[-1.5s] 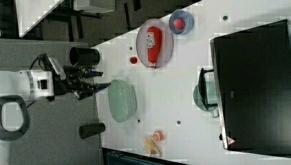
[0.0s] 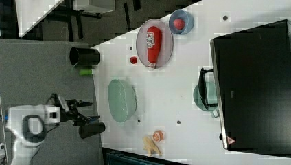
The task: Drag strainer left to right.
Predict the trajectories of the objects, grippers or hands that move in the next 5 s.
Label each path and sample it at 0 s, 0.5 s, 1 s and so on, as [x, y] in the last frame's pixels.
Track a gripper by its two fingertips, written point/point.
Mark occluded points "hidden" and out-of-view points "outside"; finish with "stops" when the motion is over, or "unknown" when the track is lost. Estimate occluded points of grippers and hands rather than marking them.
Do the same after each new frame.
green oval strainer: [122, 101] [122, 101] [122, 101] [123, 102] [126, 101] [129, 100] [135, 98] [142, 97] [151, 96] [162, 96] [168, 96]
robot gripper: [92, 104]/[100, 117] [110, 99]/[114, 113] [122, 96]/[124, 112] [125, 96]/[128, 113] [129, 94]/[132, 112] [133, 91]/[136, 110] [140, 89]/[143, 108] [147, 86]/[150, 107] [157, 85]/[159, 106] [170, 84]/[172, 106] [173, 86]/[175, 107]

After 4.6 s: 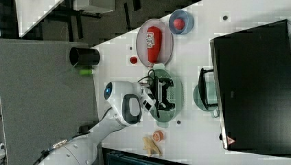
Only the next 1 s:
green oval strainer: [165, 96] [169, 96] [172, 97]

